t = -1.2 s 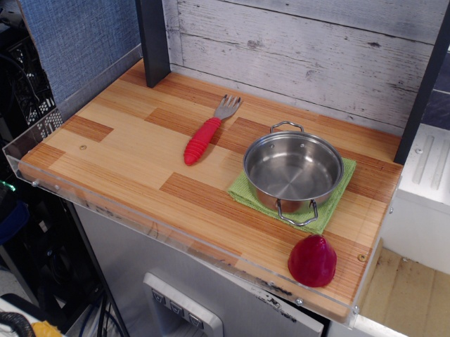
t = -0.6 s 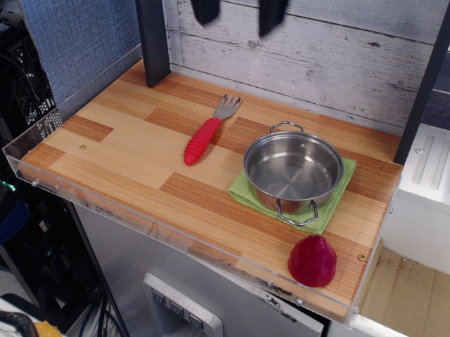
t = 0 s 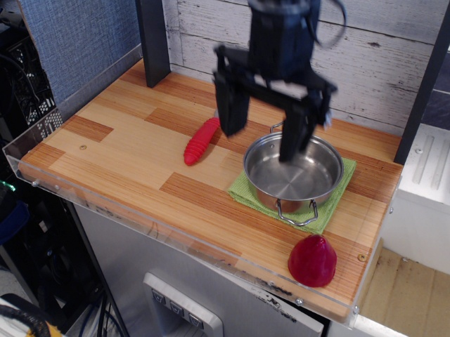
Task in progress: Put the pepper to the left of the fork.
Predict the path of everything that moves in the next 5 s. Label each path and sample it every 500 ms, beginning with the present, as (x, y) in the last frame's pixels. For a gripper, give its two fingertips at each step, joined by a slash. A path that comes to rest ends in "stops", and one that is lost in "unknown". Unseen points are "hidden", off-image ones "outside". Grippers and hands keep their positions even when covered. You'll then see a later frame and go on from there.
dark red toy pepper: (312, 261) (312, 261) (312, 261) (312, 260) (301, 254) (268, 210) (211, 101) (158, 72) (128, 65) (132, 86) (131, 87)
black robot gripper: (233, 133)/(289, 159) (240, 200)/(291, 237) (268, 230)/(316, 264) (285, 244)/(326, 272) (278, 239)/(312, 263) (238, 197)/(271, 219) (180, 93)/(214, 106) (132, 64)/(163, 73) (106, 57)/(135, 64) (112, 78)/(139, 85) (112, 79)/(139, 86)

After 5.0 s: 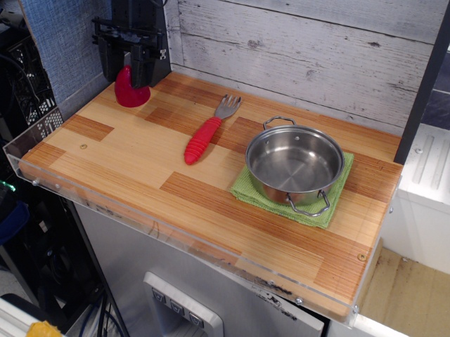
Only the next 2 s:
dark red toy pepper: (131, 87) (131, 97) (128, 97) (153, 106) (173, 118)
black robot gripper: (112, 79)/(139, 86) (112, 88)/(139, 96) (109, 88)/(136, 96) (107, 86)/(140, 95) (111, 68)/(150, 78)

